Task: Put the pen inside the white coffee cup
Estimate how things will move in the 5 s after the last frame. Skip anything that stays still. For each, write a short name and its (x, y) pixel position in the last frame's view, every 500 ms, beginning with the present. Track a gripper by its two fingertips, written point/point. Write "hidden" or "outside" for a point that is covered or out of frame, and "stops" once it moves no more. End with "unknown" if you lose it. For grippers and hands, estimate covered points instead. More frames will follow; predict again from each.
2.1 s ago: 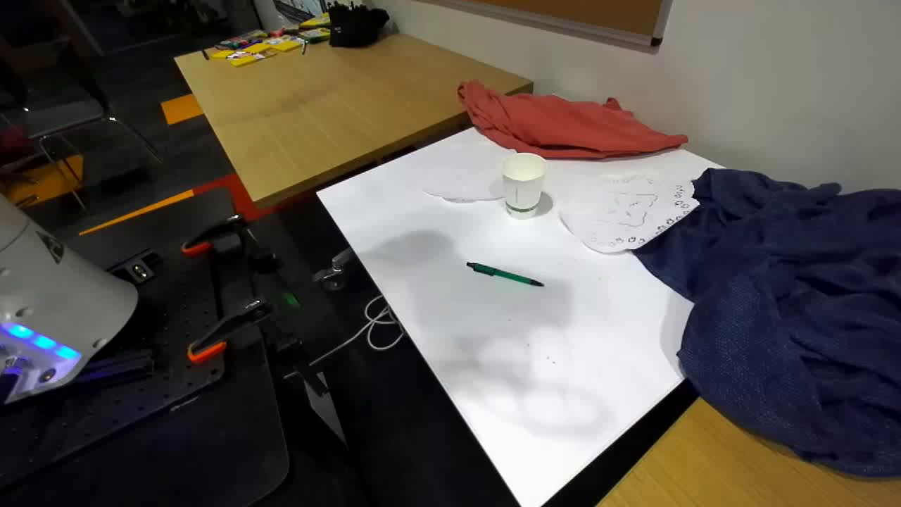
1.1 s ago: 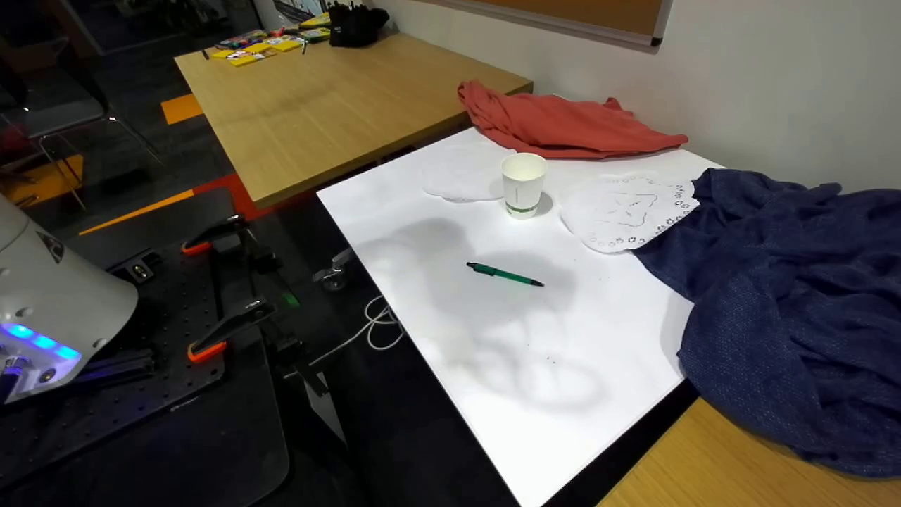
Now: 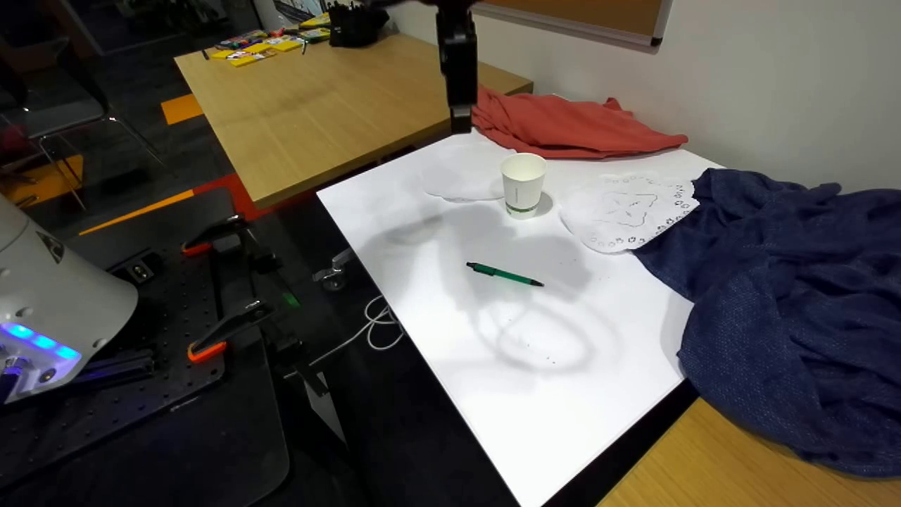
green pen: (505, 275) (505, 275) (505, 275) (505, 275) (505, 275) (505, 275) (505, 275) (505, 276) (504, 277) (522, 240) (520, 190)
gripper: (464, 131)/(456, 90) (490, 192)/(493, 150) (500, 236)/(509, 197) (507, 261)/(518, 224) (511, 279)/(523, 242) (514, 285)/(525, 249) (513, 292)/(525, 257) (517, 290)/(524, 271) (522, 286)/(524, 282) (540, 251)/(541, 246) (548, 178)/(548, 173)

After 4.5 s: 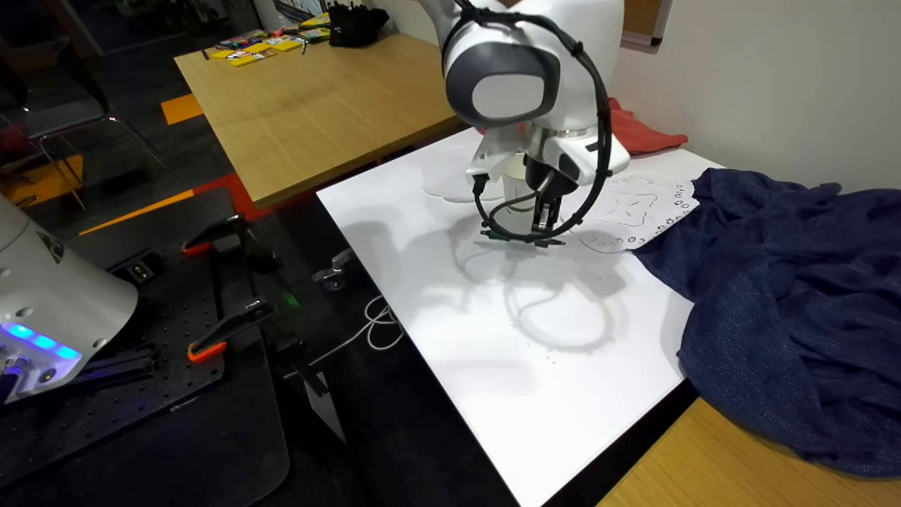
green pen: (524, 238) (520, 186) (516, 134) (514, 94) (524, 97) (533, 100) (543, 100) (551, 95) (555, 96) (552, 103) (549, 114)
gripper: (542, 247)/(543, 242) (547, 173)/(547, 169) (541, 112)/(542, 108) (533, 89)/(534, 86) (541, 88)/(542, 85) (556, 93)/(557, 91) (558, 92)/(559, 90) (574, 87)/(577, 86) (560, 73)/(563, 72) (556, 80)/(559, 79) (557, 101)/(560, 100)

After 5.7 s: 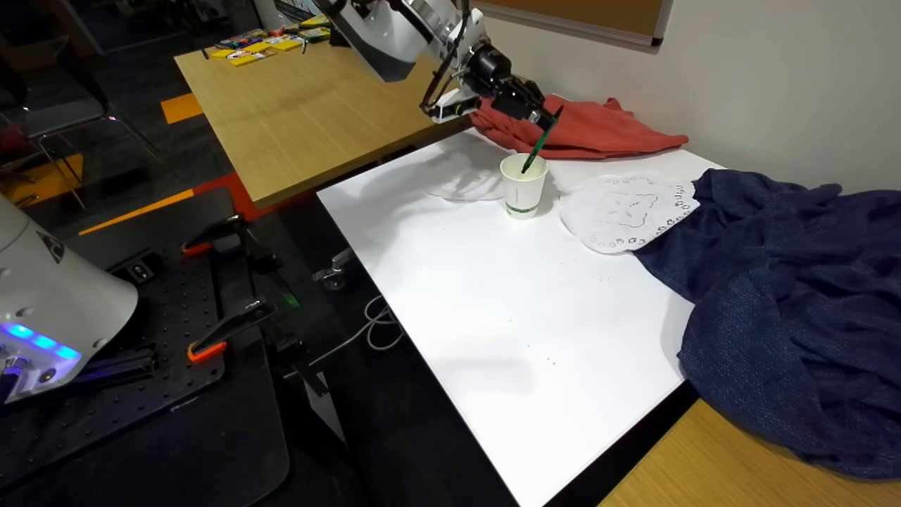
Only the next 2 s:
green pen: (542, 139) (539, 156) (536, 167) (533, 173) (529, 180)
gripper: (549, 127)/(552, 126) (546, 145)/(549, 144) (544, 156)/(549, 153) (540, 144)/(556, 134) (549, 103)/(569, 90)

